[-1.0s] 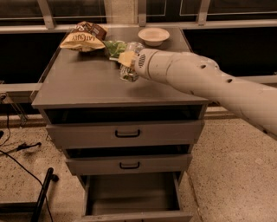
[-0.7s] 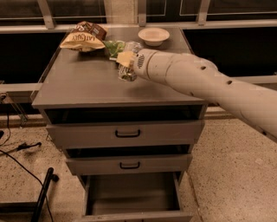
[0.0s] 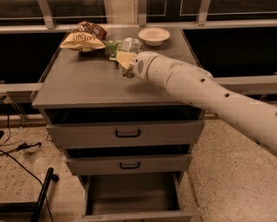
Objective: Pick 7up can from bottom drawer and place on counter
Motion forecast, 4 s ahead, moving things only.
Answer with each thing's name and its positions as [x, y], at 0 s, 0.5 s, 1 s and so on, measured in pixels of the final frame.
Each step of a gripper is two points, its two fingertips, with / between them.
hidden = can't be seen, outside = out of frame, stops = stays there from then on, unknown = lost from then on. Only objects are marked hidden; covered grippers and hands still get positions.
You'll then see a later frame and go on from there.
silver and green 7up can: [129, 58] [131, 58] [134, 59] [135, 60] [139, 63] [140, 65] [140, 66] [139, 67] [138, 68]
robot gripper: [118, 56]/[139, 53] [120, 58]/[142, 55] [122, 60]/[146, 55] [123, 63]/[147, 56] [128, 65]/[151, 59] [129, 66]/[152, 61] [129, 68]/[152, 62] [127, 69]/[151, 63] [126, 70]/[150, 64]

